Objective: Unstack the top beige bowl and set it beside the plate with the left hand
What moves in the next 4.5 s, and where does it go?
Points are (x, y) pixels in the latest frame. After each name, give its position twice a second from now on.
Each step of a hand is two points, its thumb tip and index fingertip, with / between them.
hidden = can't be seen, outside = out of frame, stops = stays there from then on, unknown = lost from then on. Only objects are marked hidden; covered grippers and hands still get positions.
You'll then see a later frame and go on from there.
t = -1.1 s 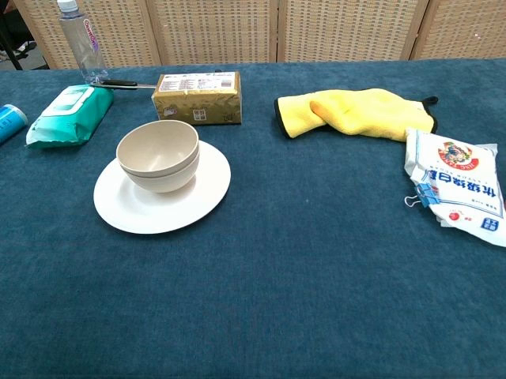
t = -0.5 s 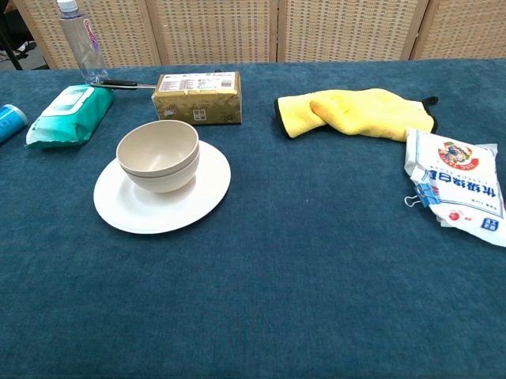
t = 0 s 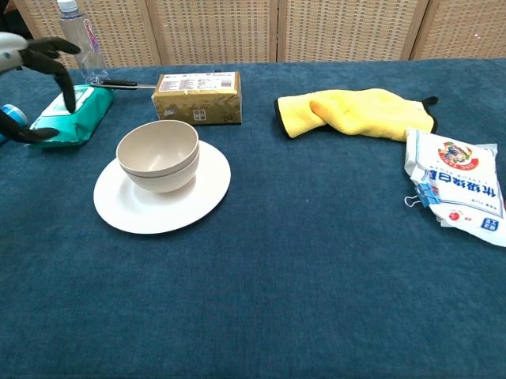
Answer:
beige bowl: (158, 152) (158, 152) (150, 153) (154, 152) (161, 151) (169, 143) (143, 110) (72, 102) (35, 156) (38, 172)
beige bowl: (160, 159) (160, 159) (153, 159) (156, 159) (163, 158) (176, 158) stops
left robot hand: (58, 132)/(72, 111) (131, 167)/(139, 152) (141, 178)/(149, 163) (136, 173)/(144, 159) (140, 175)/(145, 164) (142, 168)/(141, 162) (115, 140)/(114, 134) (40, 137)/(39, 127) (4, 187)/(3, 179) (6, 206)/(2, 186)

